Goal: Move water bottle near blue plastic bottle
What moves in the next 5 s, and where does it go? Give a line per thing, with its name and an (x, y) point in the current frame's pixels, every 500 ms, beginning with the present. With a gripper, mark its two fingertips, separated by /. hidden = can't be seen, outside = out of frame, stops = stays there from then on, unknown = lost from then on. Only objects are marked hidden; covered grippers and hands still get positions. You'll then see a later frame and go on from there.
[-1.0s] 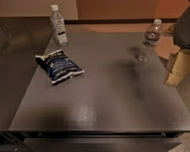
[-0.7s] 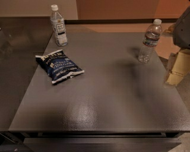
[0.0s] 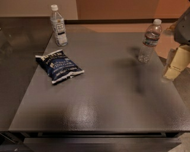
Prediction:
clear water bottle: (150, 42) (150, 42) (150, 42) (150, 42) (150, 42) (150, 42) (150, 42) (149, 41) (149, 40) (138, 33) (122, 26)
robot gripper: (165, 81)/(164, 32) (162, 75)/(166, 33) (160, 68)/(171, 31) (157, 62)/(169, 31) (152, 57)/(165, 31) (148, 53)/(160, 30) (144, 50)/(154, 33) (143, 46)/(150, 35) (142, 42)/(148, 34) (131, 35)/(137, 28) (116, 29)/(121, 21)

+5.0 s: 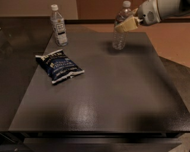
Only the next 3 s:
clear water bottle: (122, 26) (106, 24) (92, 25) (83, 29) (78, 31) (75, 31) (74, 31)
robot gripper: (116, 29)/(121, 21) (100, 27)/(105, 20) (86, 27)/(91, 20) (77, 31)/(82, 24) (72, 33)/(76, 26) (70, 34)/(73, 27) (69, 34)/(73, 28)

